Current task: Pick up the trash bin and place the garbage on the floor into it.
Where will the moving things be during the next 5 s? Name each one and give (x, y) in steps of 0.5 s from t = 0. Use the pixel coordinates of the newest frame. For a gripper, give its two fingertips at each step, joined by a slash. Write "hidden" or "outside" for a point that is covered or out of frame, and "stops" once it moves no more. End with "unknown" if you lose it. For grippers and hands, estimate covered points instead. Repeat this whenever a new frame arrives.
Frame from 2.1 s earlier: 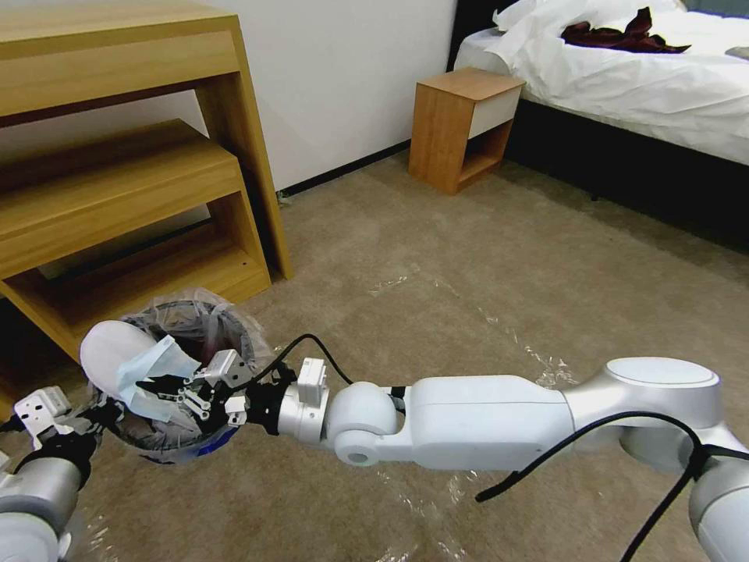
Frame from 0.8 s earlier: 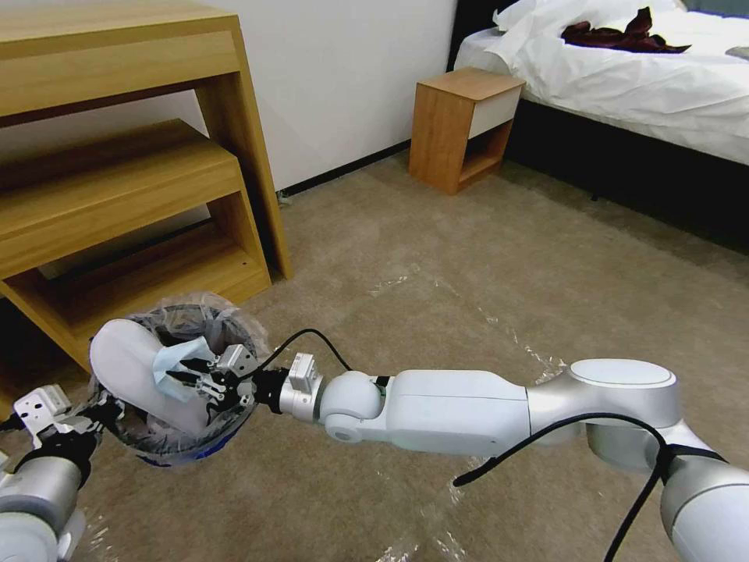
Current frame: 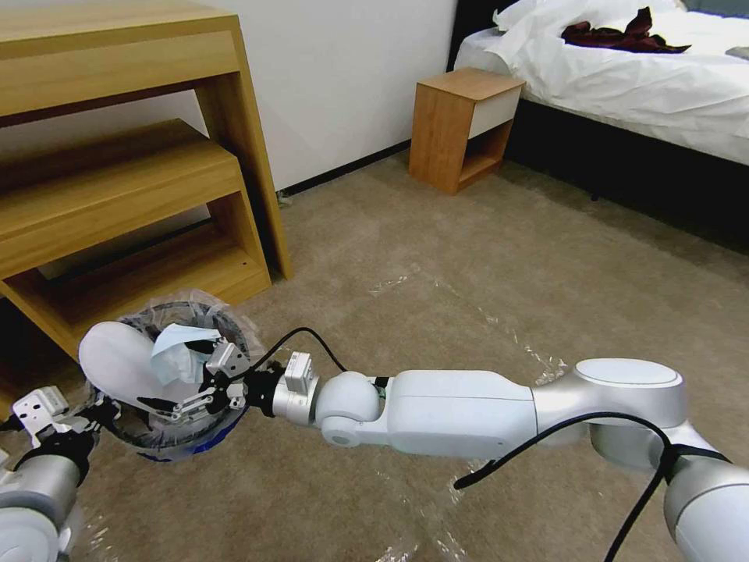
light blue face mask: (183, 355) (179, 367) (186, 372) (195, 371) (203, 379) (205, 375) (211, 364) (219, 367) (219, 380) stops
robot's right gripper: (182, 344)/(143, 400) (177, 355)/(136, 416) (194, 360)/(158, 421) (198, 357)/(165, 417) (196, 368)/(159, 428) (200, 368)/(162, 427) (213, 345)/(175, 402) (229, 347)/(192, 401) (225, 386)/(192, 446) (216, 381)/(180, 441) (198, 349)/(158, 407)

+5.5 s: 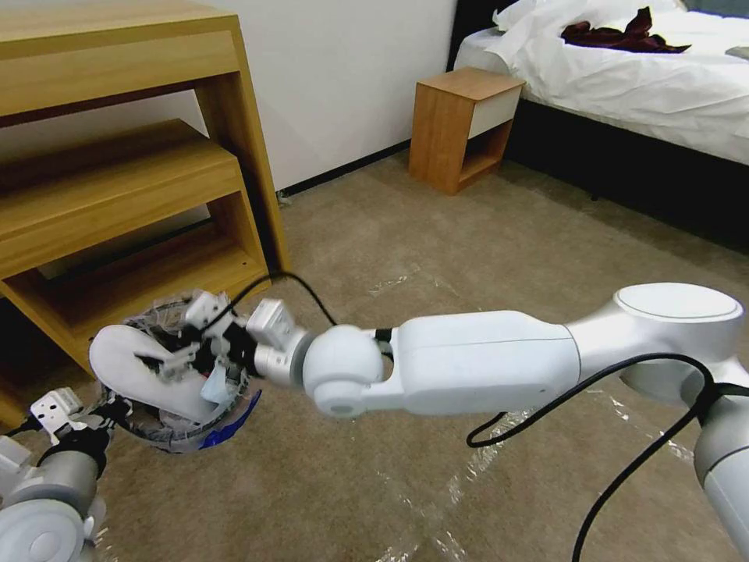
trash bin with plastic liner: (180, 374) (180, 372) (165, 370) (157, 367) (157, 365) (160, 365) (166, 366) (166, 369) (168, 370) (171, 370) (174, 372)
light blue face mask: (217, 383) (214, 381) (200, 379) (193, 378) (193, 378) (198, 378) (201, 381) (201, 383) (204, 384) stops
white slipper: (151, 374) (147, 372) (130, 371) (122, 367) (121, 365) (123, 366) (130, 368) (130, 370) (132, 371) (134, 373) (138, 374)
robot's left gripper: (126, 382)/(127, 381) (122, 382)/(122, 381) (104, 381)/(105, 381) (94, 377)/(95, 376) (91, 373)/(92, 373) (94, 374)/(95, 373) (100, 374)/(101, 373) (101, 377)/(102, 376) (103, 379)/(104, 379) (105, 379)/(106, 379) (109, 380)/(110, 380)
robot's right gripper: (189, 306)/(142, 362) (187, 195)/(125, 236) (398, 30)/(349, 35) (667, 30)/(622, 16) (683, 207)/(619, 199) (608, 293)/(548, 287) (618, 295)/(556, 289) (615, 297)/(553, 291) (614, 297)/(552, 291) (613, 299)/(551, 293) (609, 302)/(548, 296)

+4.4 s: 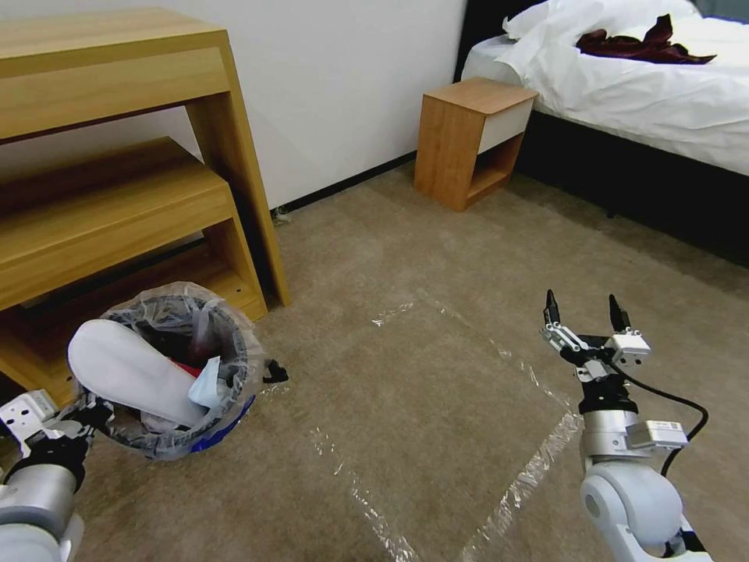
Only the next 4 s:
trash bin with plastic liner: (170, 370) (174, 372) (174, 372) (176, 372) (177, 374) (181, 376) (184, 379) (188, 383) (192, 388)
light blue face mask: (206, 384) (209, 385) (211, 386) (211, 386) (209, 386) (214, 388) (218, 390) (222, 394) (226, 399)
white slipper: (133, 372) (138, 374) (139, 375) (140, 375) (140, 375) (145, 378) (149, 381) (153, 385) (157, 390)
robot's left gripper: (105, 380)/(105, 379) (109, 381)/(110, 380) (110, 381)/(111, 381) (112, 381)/(112, 381) (111, 381)/(112, 381) (113, 383)/(113, 382) (117, 385)/(118, 384) (128, 396)/(129, 395) (129, 397)/(130, 397)
robot's right gripper: (613, 298)/(551, 293) (610, 301)/(549, 295) (605, 302)/(545, 297) (604, 301)/(544, 295) (601, 302)/(541, 297) (599, 303)/(540, 298) (595, 301)/(536, 298) (593, 298)/(536, 295) (585, 301)/(529, 298)

